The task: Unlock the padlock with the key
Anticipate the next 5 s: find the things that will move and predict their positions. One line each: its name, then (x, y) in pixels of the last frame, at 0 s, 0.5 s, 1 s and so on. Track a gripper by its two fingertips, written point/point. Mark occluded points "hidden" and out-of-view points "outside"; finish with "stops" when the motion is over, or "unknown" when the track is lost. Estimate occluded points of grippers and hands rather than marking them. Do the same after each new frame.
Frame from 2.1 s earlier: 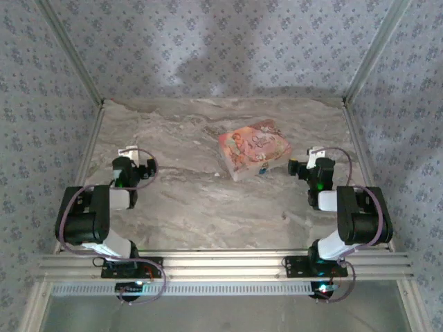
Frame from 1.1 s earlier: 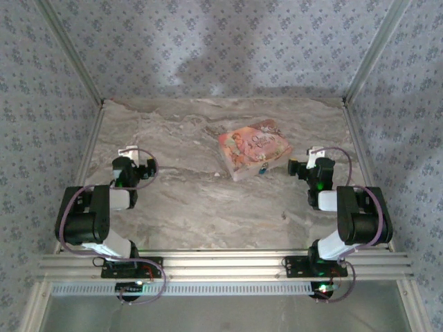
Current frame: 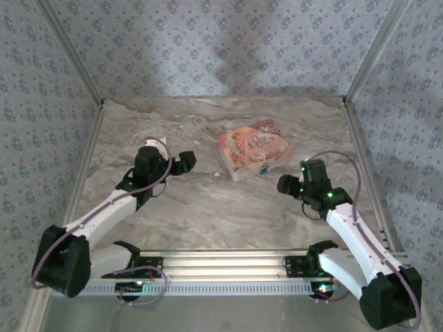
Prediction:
small silver key: (284, 216) hidden hidden hidden (265, 218) (264, 219) hidden hidden hidden hidden hidden
robot's left gripper: (173, 157)/(192, 153) (184, 158)/(203, 154) (185, 158)/(203, 154) (184, 158)/(203, 154) (188, 156)/(205, 150) (187, 157)/(204, 150) (186, 158)/(203, 151) (185, 158)/(202, 151) (188, 158)/(204, 149) (197, 157)/(211, 150) (207, 159)/(219, 151)
robot's right gripper: (282, 183)/(299, 189) (282, 215)/(292, 217) (282, 215)/(287, 216) (283, 213)/(284, 213) (275, 199)/(276, 199) (262, 211)/(268, 210) (263, 217)/(268, 216) (264, 218)/(264, 218) (258, 196)/(258, 196) (245, 174)/(246, 173) (246, 165)/(246, 165)

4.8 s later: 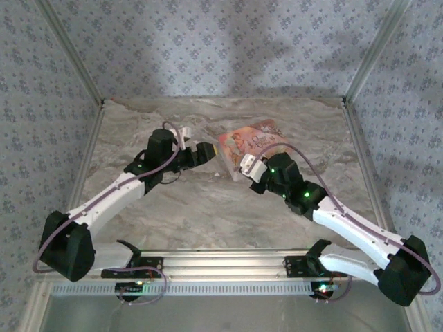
small silver key: hidden (240, 161) (232, 162) (227, 163) (227, 163) (228, 163) (226, 162) (227, 162) (229, 162) (232, 163) (230, 149)
robot's left gripper: (202, 157)/(216, 150) (214, 161)/(222, 149) (228, 165)/(230, 148) (236, 165)/(236, 150) (235, 164)/(235, 152) (235, 165)/(234, 152) (235, 165)/(234, 152) (235, 162)/(235, 152) (235, 160)/(235, 155) (235, 158)/(235, 158) (230, 147)/(230, 146)
robot's right gripper: (244, 168)/(245, 168) (244, 161)/(245, 160) (234, 163)/(234, 163) (226, 166)/(227, 165) (228, 164)/(228, 164) (229, 164)/(230, 164) (225, 161)/(226, 161) (228, 163)/(229, 162) (230, 164)/(231, 164) (233, 164)/(233, 164) (241, 159)/(248, 155)

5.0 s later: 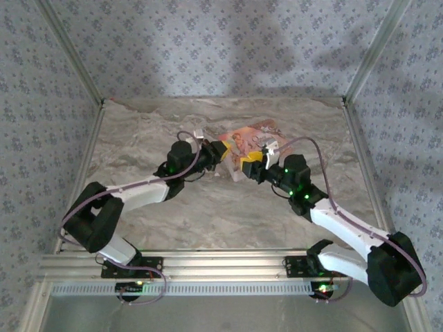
small silver key: (230, 149) (233, 149) (233, 148) (232, 148) (232, 148) hidden (221, 158) (220, 157) (220, 154) (224, 149) (226, 148)
robot's left gripper: (230, 146)/(230, 146) (233, 140)/(233, 140) (233, 139)/(233, 139) (232, 139)/(233, 139) (210, 142)/(220, 134) (209, 156)/(218, 143) (215, 160)/(221, 151) (219, 155)/(219, 154) (219, 152)/(219, 152) (224, 144)/(224, 144) (226, 142)/(226, 142)
robot's right gripper: (241, 159)/(248, 155) (237, 151)/(244, 146) (235, 151)/(239, 149) (233, 150)/(234, 149) (231, 156)/(231, 156) (228, 164)/(228, 163) (224, 159)/(224, 159) (223, 159)/(223, 159) (227, 162)/(238, 147) (243, 152)/(251, 143) (229, 156)/(230, 151)

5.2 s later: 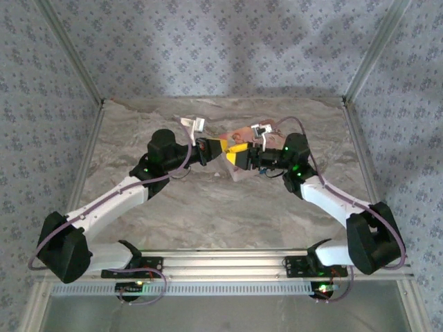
pink illustrated box: (255, 149) (255, 149) (255, 149) (255, 149) (255, 149) (255, 149) (255, 149) (253, 149) (250, 148) (230, 147) (228, 147)
small blue padlock: (264, 169) (264, 169) (264, 169) (264, 169) (264, 169) (264, 169) (264, 169) (262, 169) (258, 169) (224, 167) (215, 169)
small silver key: (226, 149) (226, 150) (226, 151) (226, 152) (229, 154) (245, 156) (275, 162) (288, 169) (289, 170) (276, 168) (246, 155)
robot's left gripper: (227, 143)/(227, 143) (226, 143)/(227, 143) (226, 143)/(227, 143) (226, 143)/(226, 144) (226, 144)/(226, 144) (220, 143)/(230, 144) (240, 162)/(252, 163) (242, 165)/(258, 169) (231, 164)/(248, 169) (202, 151)/(219, 153) (190, 152)/(209, 155)
robot's right gripper: (227, 155)/(228, 151) (226, 155)/(227, 153) (226, 155)/(227, 154) (226, 155)/(226, 154) (227, 156)/(227, 155) (245, 152)/(245, 152) (286, 163)/(286, 163) (294, 168)/(294, 168) (294, 168)/(294, 168) (278, 170)/(279, 170) (251, 157)/(251, 157)

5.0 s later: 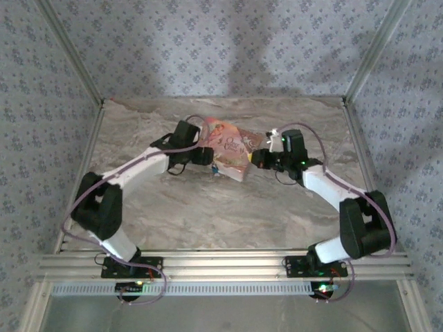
small silver key: (246, 155) (228, 150) (229, 151) (229, 151) (229, 151) (229, 151) (229, 151) (232, 152) (238, 167) (240, 182) (236, 181)
robot's left gripper: (189, 152)/(209, 155) (195, 167)/(212, 171) (204, 171)/(218, 175) (208, 167)/(220, 171) (211, 168)/(220, 170) (216, 170)/(223, 172) (217, 170)/(222, 171) (218, 170)/(222, 171) (223, 174)/(226, 174) (227, 174)/(230, 173) (229, 173)/(232, 172)
robot's right gripper: (250, 157)/(250, 157) (232, 152)/(233, 153) (234, 154)/(234, 155) (233, 155)/(233, 155) (233, 155)/(233, 155) (233, 155)/(233, 155) (233, 155)/(233, 155) (234, 155)/(234, 155) (243, 169)/(243, 169) (242, 186)/(243, 186) (238, 184)/(238, 183)

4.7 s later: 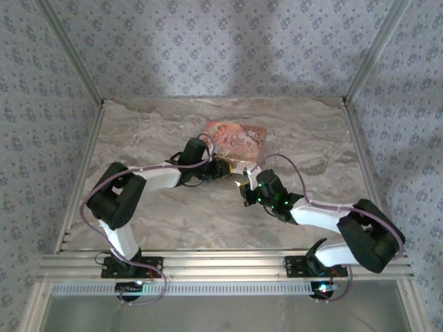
small silver key: (237, 183) (235, 180) (234, 177) (234, 175) (234, 174) (233, 172) (233, 169) (232, 170) (230, 174) stops
robot's left gripper: (228, 173)/(231, 171) (229, 173)/(232, 172) (229, 173)/(232, 171) (230, 174)/(233, 172) (230, 173)/(233, 171) (231, 172)/(234, 170) (231, 168)/(234, 166) (231, 170)/(234, 168) (228, 175)/(235, 171) (215, 172)/(224, 165) (215, 176)/(220, 169)
robot's right gripper: (241, 186)/(241, 186) (238, 183)/(238, 183) (237, 180)/(238, 179) (237, 178)/(237, 178) (236, 176)/(236, 176) (235, 174)/(235, 174) (234, 169)/(235, 169) (234, 171)/(234, 171) (232, 176)/(232, 176) (231, 177)/(231, 177) (228, 178)/(228, 178)

